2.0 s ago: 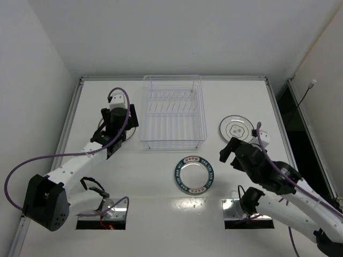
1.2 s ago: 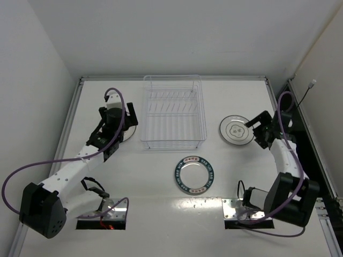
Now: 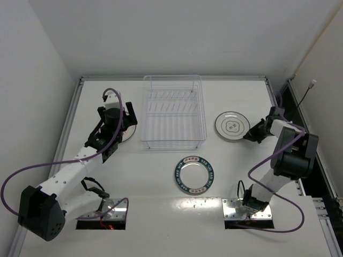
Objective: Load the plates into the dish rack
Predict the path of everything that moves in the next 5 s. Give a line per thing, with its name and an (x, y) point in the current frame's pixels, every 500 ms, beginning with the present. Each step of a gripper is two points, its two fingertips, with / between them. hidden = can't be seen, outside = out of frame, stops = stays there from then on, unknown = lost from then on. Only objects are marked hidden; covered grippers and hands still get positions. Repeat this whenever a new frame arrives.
white plate with thin dark rim: (233, 126) (244, 122) (240, 130) (242, 128) (242, 130) (240, 128) (234, 124) (228, 121) (230, 121) (233, 110) (213, 93)
robot's right gripper: (245, 136)/(245, 136) (258, 118)/(258, 118) (251, 138)/(251, 138) (248, 140)/(257, 151) (250, 133)/(257, 141) (249, 131)/(256, 139) (243, 126)/(250, 131) (243, 127)/(243, 127) (244, 127)/(244, 127) (248, 110)/(248, 110) (220, 75)/(220, 75)

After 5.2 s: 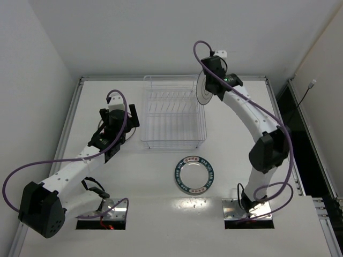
white plate with thin dark rim: (205, 87) (199, 94) (194, 96) stops
green-rimmed plate: (194, 175) (194, 175) (194, 175) (194, 175) (190, 174) (184, 171) (183, 172) (192, 170) (193, 119) (189, 85) (190, 93)
robot's right gripper: (216, 83)/(216, 83) (209, 89)/(209, 89) (206, 104)/(217, 104) (208, 170)/(220, 174) (201, 171)/(204, 174) (199, 174)/(204, 179) (192, 176)/(192, 176) (205, 178)/(205, 178) (220, 113)/(220, 113) (200, 79)/(200, 79) (198, 92)/(198, 92)

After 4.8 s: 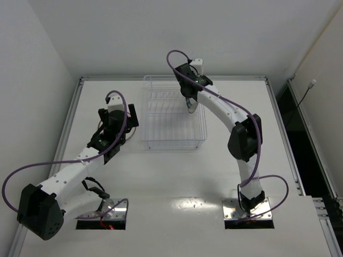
orange sunburst plate: (117, 126) (117, 126) (118, 127) (118, 127) (121, 124) (123, 121) (126, 111) (146, 112) (161, 122) stops
robot's left gripper: (115, 115)/(132, 113) (113, 115)/(130, 112) (105, 123)/(122, 116) (100, 144)/(110, 131) (107, 135)/(109, 132) (108, 132)/(108, 132) (101, 115)/(101, 115) (129, 122)/(129, 122) (142, 129)/(142, 129) stops
robot's right gripper: (200, 90)/(200, 90) (194, 99)/(201, 100) (183, 149)/(194, 146) (182, 197)/(193, 192) (186, 195)/(197, 192) (191, 191)/(200, 191) (169, 189)/(181, 183) (180, 149)/(192, 145) (171, 134)/(184, 133) (205, 132)/(211, 131) (174, 139)/(185, 137)

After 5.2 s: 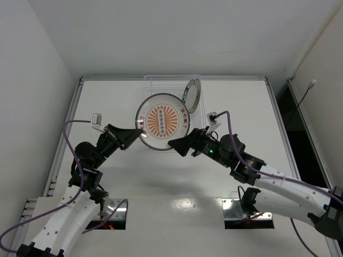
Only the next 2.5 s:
orange sunburst plate: (162, 122) (166, 122) (164, 108) hidden hidden (182, 95)
robot's left gripper: (142, 129)/(142, 129) (147, 132)/(147, 132) (127, 122)/(138, 116) (88, 137)/(107, 129) (94, 138)/(113, 132) (94, 138)/(114, 132)
robot's right gripper: (170, 141)/(180, 138) (171, 131)/(178, 129) (175, 102)/(177, 102) (187, 88)/(188, 88) (187, 92)/(188, 92) (180, 94)/(199, 93)

